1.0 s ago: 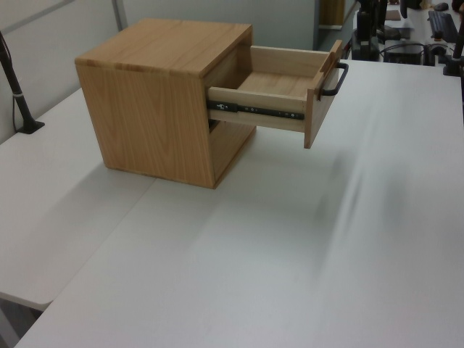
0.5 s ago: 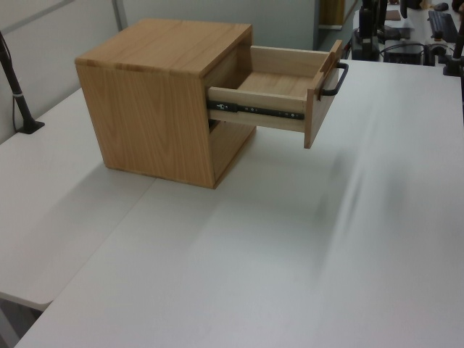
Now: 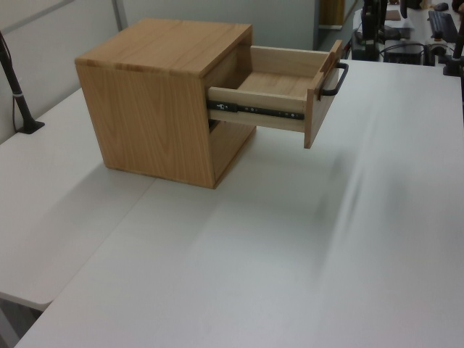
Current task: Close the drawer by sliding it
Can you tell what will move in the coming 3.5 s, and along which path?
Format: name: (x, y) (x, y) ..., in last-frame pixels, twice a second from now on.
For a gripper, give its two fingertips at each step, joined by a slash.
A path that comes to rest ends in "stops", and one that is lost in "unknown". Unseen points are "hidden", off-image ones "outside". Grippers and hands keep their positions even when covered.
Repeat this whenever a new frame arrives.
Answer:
wooden drawer with black handle: (277, 91) (277, 91) (276, 91) (264, 90) (239, 87) (211, 84) (191, 82) (186, 81)
gripper: (374, 42)/(370, 53) (372, 55)/(372, 55) (364, 73)/(364, 73) (334, 87)/(334, 87) (297, 87)/(297, 87) (268, 88)/(268, 88) (245, 86)/(245, 86) (241, 85)/(241, 85)

